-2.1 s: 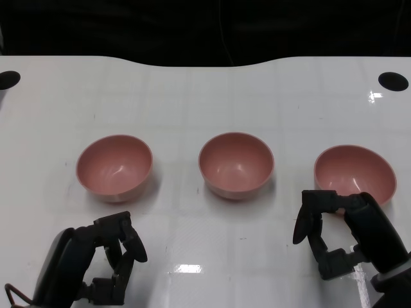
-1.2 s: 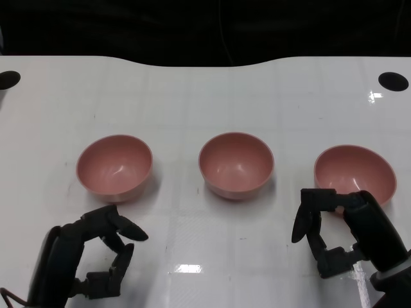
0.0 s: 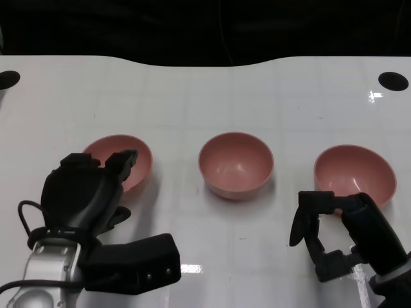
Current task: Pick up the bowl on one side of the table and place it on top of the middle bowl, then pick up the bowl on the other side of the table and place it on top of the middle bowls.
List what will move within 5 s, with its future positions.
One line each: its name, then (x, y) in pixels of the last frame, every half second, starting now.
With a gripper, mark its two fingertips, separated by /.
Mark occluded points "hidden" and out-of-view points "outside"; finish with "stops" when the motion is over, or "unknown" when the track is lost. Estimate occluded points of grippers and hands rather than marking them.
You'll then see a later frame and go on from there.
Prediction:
pink bowl: (114, 168) (112, 168) (106, 166) (111, 158) (120, 125) (140, 117) (179, 112) (221, 121) (238, 154) (237, 165) (233, 162)
left gripper: (130, 212)/(136, 153) (137, 219)/(135, 181) (132, 214)/(132, 185) (135, 194)/(139, 172) (144, 166)/(146, 146) (160, 160)/(162, 141) (193, 157)/(192, 137) (227, 165)/(228, 143) (234, 189)/(246, 164) (229, 191)/(253, 138) (210, 200)/(227, 127)

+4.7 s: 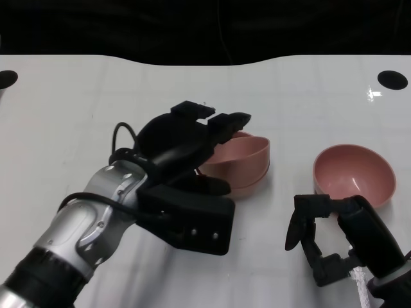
pink bowl: (355, 180) (355, 180) (355, 180) (355, 180) (355, 180) (355, 180) (355, 180) (353, 175) (342, 139) (308, 113) (261, 103)
left gripper: (229, 188)/(250, 117) (198, 208)/(212, 134) (162, 232)/(175, 198) (108, 235)/(135, 241) (112, 242)/(133, 248) (116, 246)/(135, 253) (119, 247)/(137, 255) (120, 248)/(137, 256) (120, 248)/(138, 256) (122, 248)/(139, 256) (124, 248)/(141, 257)
right gripper: (303, 238)/(287, 250) (302, 238)/(286, 250) (302, 238)/(286, 249) (300, 224)/(276, 218) (317, 218)/(295, 168) (338, 224)/(318, 156) (349, 226)/(328, 176) (344, 215)/(328, 183) (328, 182)/(320, 156) (297, 157)/(292, 132) (257, 147)/(253, 119)

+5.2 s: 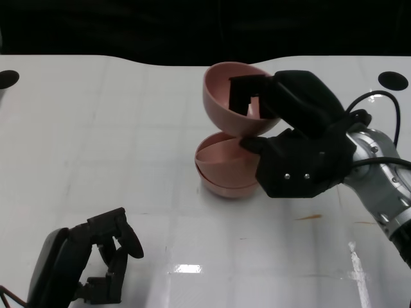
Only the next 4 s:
pink bowl: (243, 99) (235, 127) (234, 147) (235, 152) stops
right gripper: (241, 143)/(238, 114) (239, 159)/(223, 129) (238, 160)/(217, 128) (243, 167)/(218, 131) (249, 185)/(221, 146) (255, 203)/(225, 160) (255, 204)/(224, 152) (267, 233)/(238, 175) (276, 246)/(255, 218)

